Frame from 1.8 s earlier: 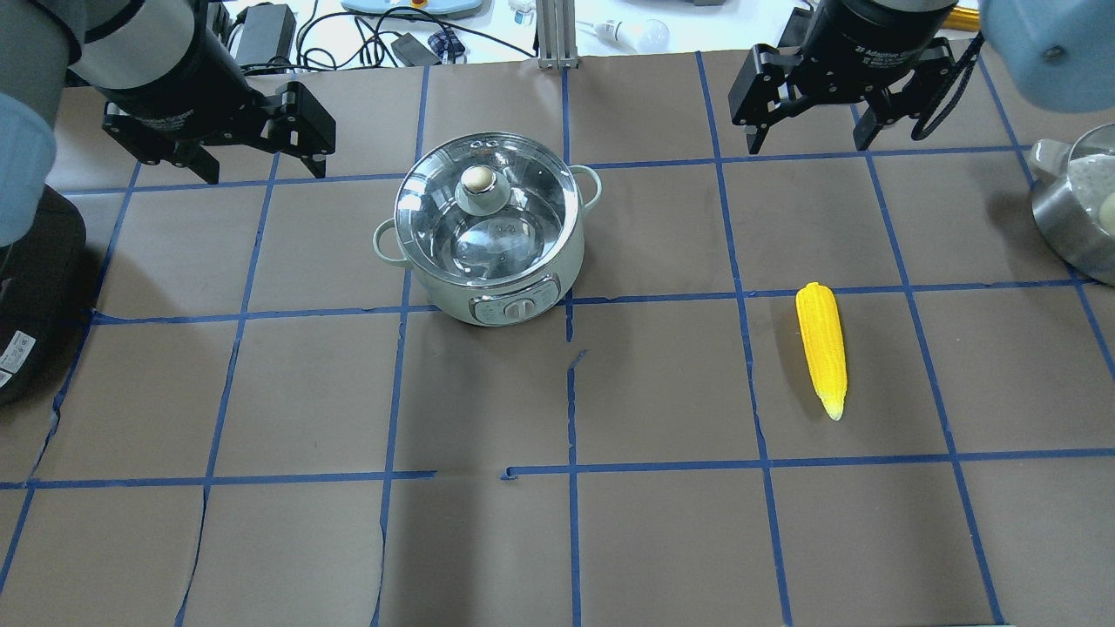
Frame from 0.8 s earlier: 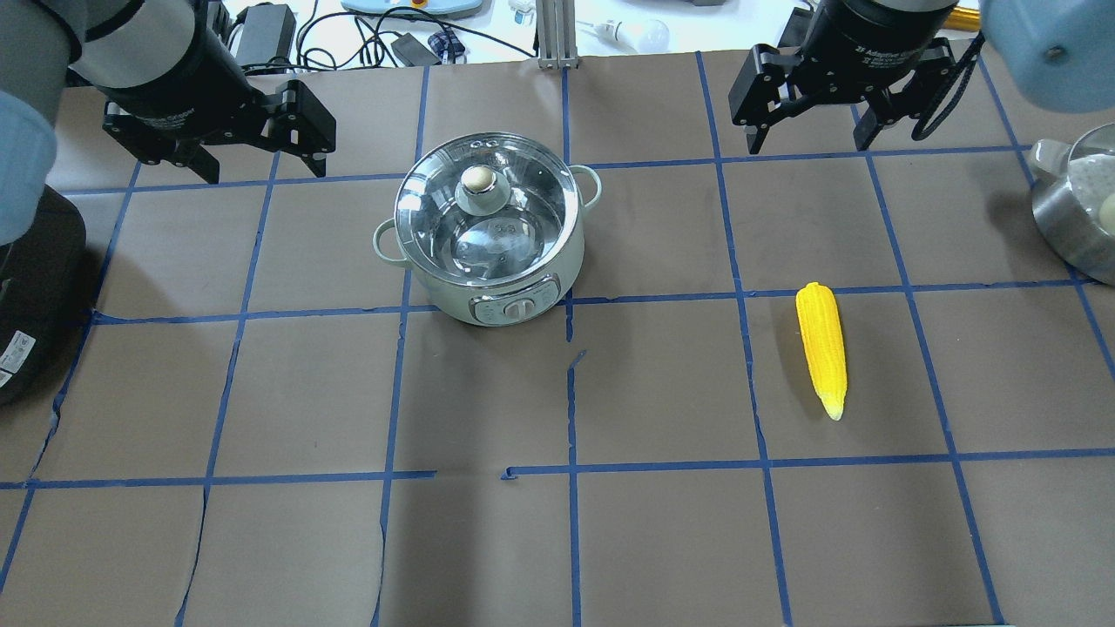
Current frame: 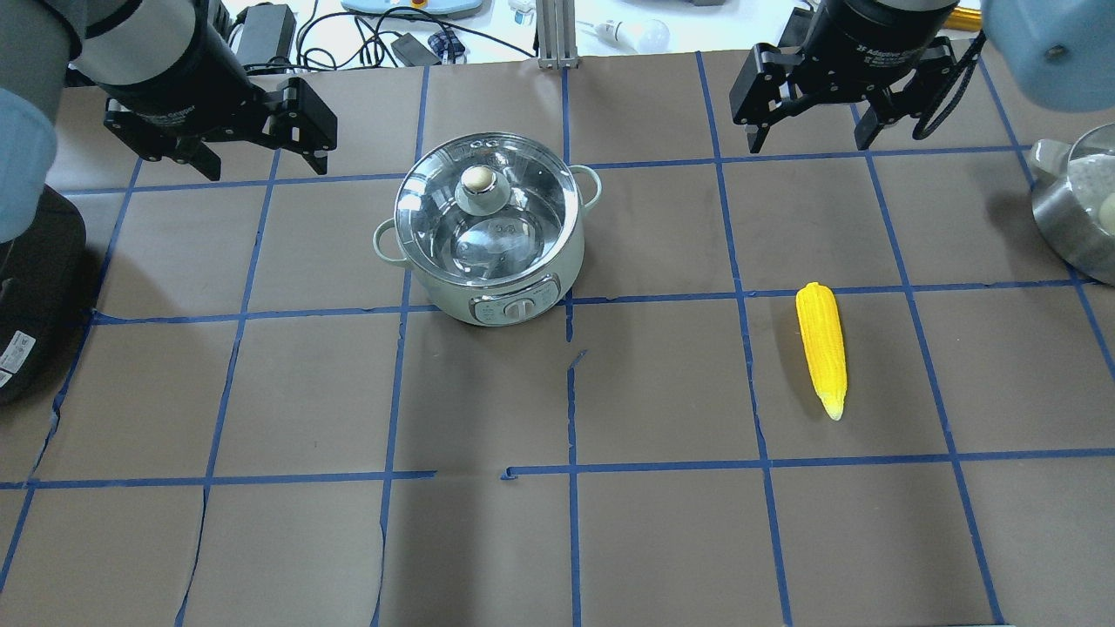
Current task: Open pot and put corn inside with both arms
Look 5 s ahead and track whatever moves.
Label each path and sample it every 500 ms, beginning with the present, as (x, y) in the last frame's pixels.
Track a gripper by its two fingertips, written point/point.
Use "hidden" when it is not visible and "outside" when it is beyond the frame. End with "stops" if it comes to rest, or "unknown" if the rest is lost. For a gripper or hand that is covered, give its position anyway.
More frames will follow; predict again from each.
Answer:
glass pot lid with knob: (486, 207) (486, 207) (486, 207) (486, 207) (486, 207) (486, 207) (486, 207) (485, 207) (476, 190) (393, 172) (296, 196)
robot's left gripper: (224, 172)/(322, 165) (260, 156)/(351, 150) (370, 153)/(447, 144) (444, 159)/(513, 145) (444, 180)/(511, 171) (444, 193)/(511, 184) (448, 192)/(508, 183) (460, 192)/(499, 187) (454, 175)/(491, 170) (367, 149)/(406, 142) (264, 176)/(303, 171)

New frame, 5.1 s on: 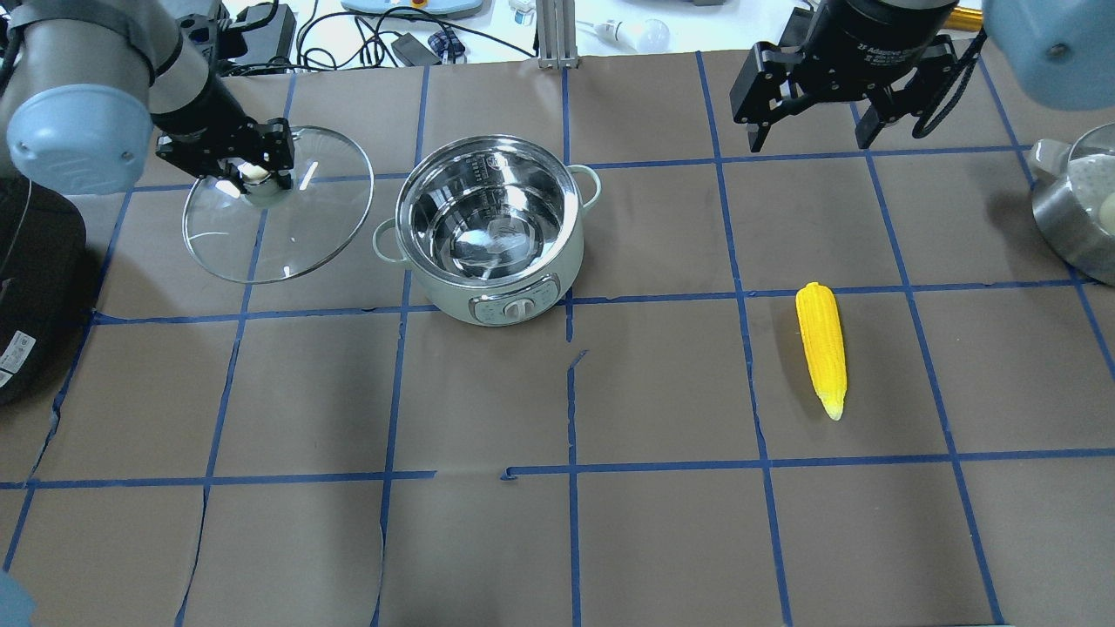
glass pot lid with knob: (279, 204) (233, 248) (229, 270) (233, 288) (235, 300) stops
yellow corn cob: (822, 348) (822, 348) (822, 348) (822, 348) (822, 348) (822, 348) (823, 342) (803, 284) (695, 216) (561, 220) (480, 224)
robot's left gripper: (249, 186)/(287, 181) (197, 236)/(231, 231) (201, 275)/(234, 271) (202, 285)/(238, 281) (190, 245)/(253, 238) (202, 148)/(287, 136) (248, 167)/(348, 157) (236, 169)/(334, 157) (222, 167)/(321, 154) stops
robot's right gripper: (757, 142)/(855, 140) (761, 156)/(855, 152) (795, 211)/(879, 209) (802, 292)/(873, 294) (789, 337)/(853, 341) (791, 343)/(847, 346) (807, 339)/(837, 341) (800, 285)/(830, 284) (672, 210)/(697, 208) (500, 196)/(524, 199) (468, 218)/(492, 222)

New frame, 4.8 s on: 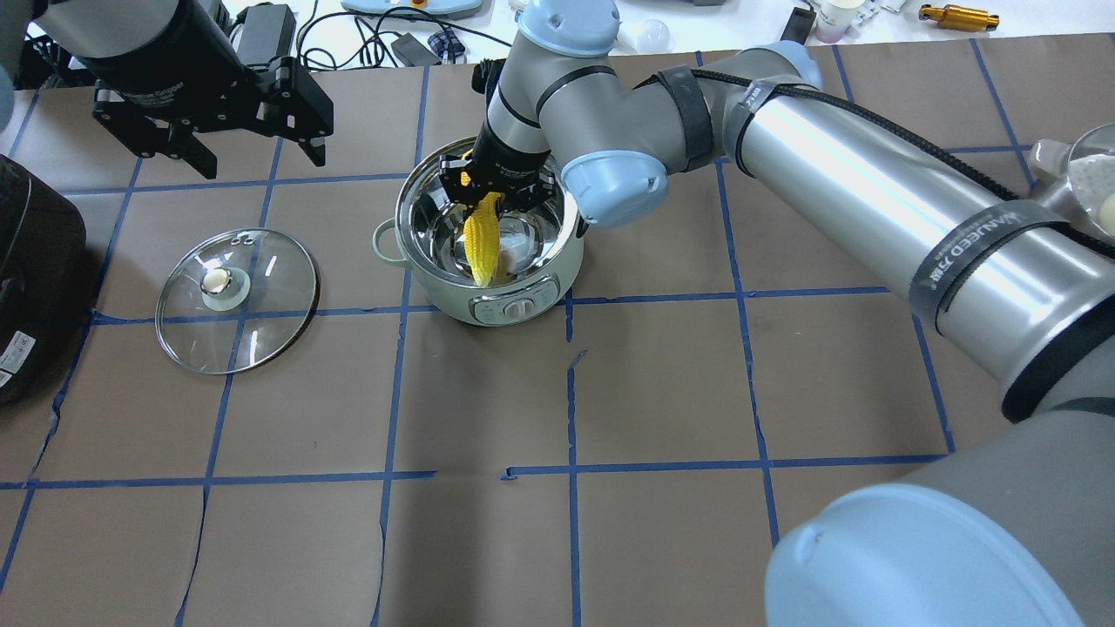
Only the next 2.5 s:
robot's right gripper: (470, 214)/(494, 217) (463, 218)/(497, 223) (476, 193)/(545, 205) (637, 144)/(720, 148) (729, 146)/(828, 140) (767, 139)/(868, 128)

